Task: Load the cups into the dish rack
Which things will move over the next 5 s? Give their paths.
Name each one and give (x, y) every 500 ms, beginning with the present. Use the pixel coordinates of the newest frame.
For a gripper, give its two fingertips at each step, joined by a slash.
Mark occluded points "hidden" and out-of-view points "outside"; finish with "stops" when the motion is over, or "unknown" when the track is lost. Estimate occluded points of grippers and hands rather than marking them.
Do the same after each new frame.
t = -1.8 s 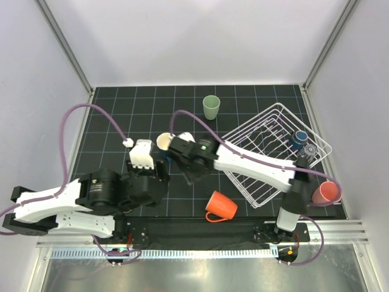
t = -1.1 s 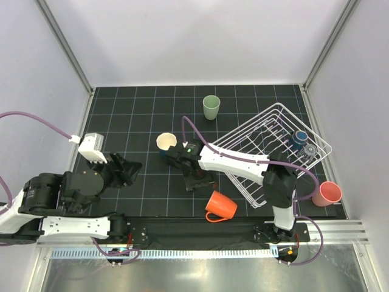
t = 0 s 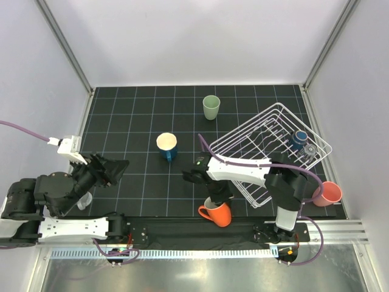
orange mug: (217, 212) (204, 181) (206, 188) (207, 190) (207, 190) (207, 190) (209, 168) (210, 134) (211, 101) (209, 92) (210, 91)
robot's left gripper: (117, 160)/(129, 160) (125, 159)/(137, 159) (140, 176)/(153, 174) (156, 179)/(172, 179) (189, 177)/(204, 180) (196, 185)/(205, 188) (203, 187)/(203, 187) (204, 140)/(204, 140) (204, 107)/(204, 106) (204, 99)/(204, 98) (207, 101)/(207, 100)
robot's right gripper: (229, 207)/(231, 206) (210, 171)/(212, 170) (214, 183)/(216, 182) (206, 179)/(219, 169) (244, 170)/(264, 167) (252, 173)/(273, 173) (240, 175)/(261, 173) (219, 165)/(237, 160) (203, 138)/(214, 137) (200, 118)/(205, 121) (200, 109)/(202, 111)

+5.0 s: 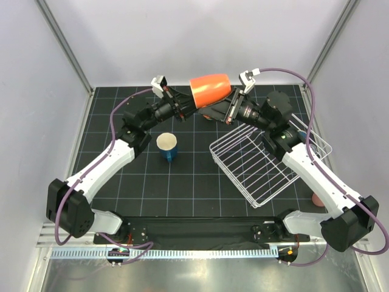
orange mug: (210, 91) (211, 96) (234, 128) (246, 144) (248, 145) (247, 142) stops
blue mug with cream interior: (167, 146) (167, 146) (167, 146) (167, 146) (167, 146) (167, 146) (167, 146) (167, 146) (167, 146) (167, 146) (167, 137)
robot's left gripper: (206, 100)/(206, 100) (203, 114)/(202, 102) (171, 132)/(177, 120) (154, 146)/(164, 137) (154, 146)/(163, 138) (154, 147)/(163, 140) (153, 151)/(163, 143) (152, 152)/(162, 147) (154, 150)/(160, 147) (159, 149)/(159, 149) (159, 142)/(159, 142)
robot's right gripper: (200, 110)/(201, 111) (204, 114)/(204, 115) (237, 145)/(238, 145) (248, 159)/(250, 159) (247, 156)/(248, 156) (244, 154)/(252, 154) (241, 146)/(256, 148) (247, 144)/(263, 146) (251, 149)/(267, 151) (251, 149)/(267, 151) (240, 149)/(255, 150)

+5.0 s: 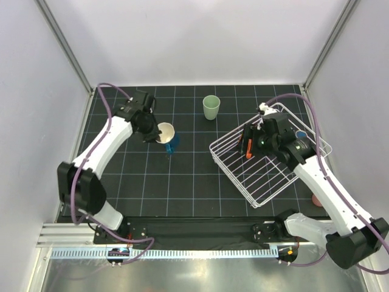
blue mug with cream interior: (167, 136) (185, 110) (191, 98) (195, 94) (202, 97) (212, 104) (244, 129) (261, 159) (261, 161) stops
robot's left gripper: (159, 141)/(160, 140) (178, 117)/(178, 117) (186, 106)/(186, 105) (191, 104)/(192, 104) (193, 103)/(193, 103) (188, 126)/(191, 111) (172, 139)/(181, 126) (171, 141)/(181, 128) stops
robot's right gripper: (237, 148)/(252, 149) (201, 119)/(209, 125) (196, 108)/(199, 118) (192, 99)/(191, 109) (190, 105)/(190, 107) (197, 115)/(198, 117) (248, 144)/(251, 145) (262, 174)/(265, 174) (263, 173)/(265, 173) (262, 172)/(264, 172) (257, 171)/(267, 173)

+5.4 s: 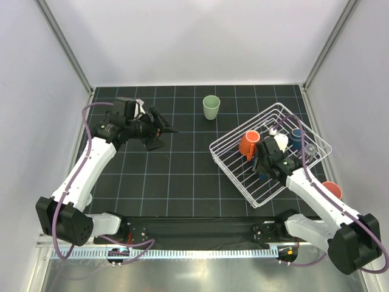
pale grey footed mug: (77, 195) (77, 195) (77, 195) hidden (77, 195) (77, 195) (85, 191) (116, 163) (172, 112) (205, 105) (212, 107)
robot's left gripper: (166, 143)/(177, 131) (107, 158)/(122, 143) (70, 188)/(86, 170) (75, 186)/(90, 171) (80, 192)/(92, 180) (86, 191)/(89, 188) (92, 187)/(93, 187) (119, 155)/(120, 155) (167, 107)/(167, 106) (201, 97)/(201, 97) (213, 103)/(213, 102)
robot's right gripper: (258, 167)/(269, 170) (259, 157)/(276, 161) (255, 153)/(271, 156) (254, 153)/(271, 155) (255, 153)/(272, 156) (255, 153)/(272, 156) (255, 153)/(272, 156) (246, 153)/(263, 155) (225, 146)/(242, 147) (210, 132)/(220, 132) (209, 123)/(211, 124)

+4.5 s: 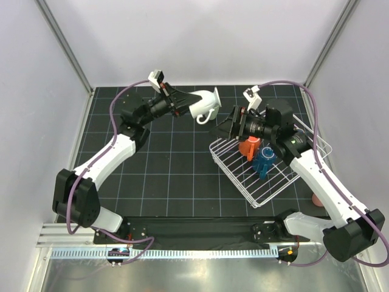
pale grey footed mug: (205, 105) (212, 107) (221, 115) (235, 132) (237, 143) (233, 149) (231, 151) stops
robot's left gripper: (201, 97)/(201, 97) (213, 103)/(213, 102) (207, 114)/(208, 104) (164, 128)/(178, 121) (157, 137)/(173, 130) (154, 140)/(170, 133) (152, 142)/(168, 136) (154, 142)/(170, 135) (157, 144)/(173, 137) (159, 145)/(175, 138) (161, 144)/(177, 138)
robot's right gripper: (210, 132)/(220, 132) (209, 123)/(211, 124) (217, 130)/(218, 130) (243, 148)/(245, 148) (240, 159)/(242, 158) (238, 160)/(239, 159) (235, 163)/(237, 162) (232, 166)/(240, 164) (235, 159)/(248, 156) (286, 134)/(295, 138) (328, 169)/(335, 179)

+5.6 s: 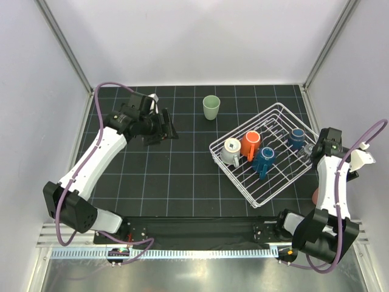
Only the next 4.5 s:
pink cup: (327, 194) (327, 194) (328, 193) (342, 171) (316, 125) (255, 99) (233, 87) (225, 89) (219, 93) (218, 95)
robot's left gripper: (161, 142)/(177, 137) (160, 141)/(177, 137) (160, 142)/(176, 137) (161, 142)/(177, 138) (167, 143)/(182, 138) (190, 115)/(195, 106) (205, 105)/(204, 87) (209, 97)/(205, 79) (214, 100)/(212, 83) (214, 98)/(213, 86)
robot's right gripper: (331, 178)/(336, 189) (327, 179)/(331, 188) (326, 187)/(327, 188) (338, 176)/(338, 176) (322, 115)/(322, 115) (253, 92)/(253, 92) (244, 76)/(244, 76) (235, 82)/(235, 82) (227, 86)/(227, 86) (226, 89)/(226, 89)

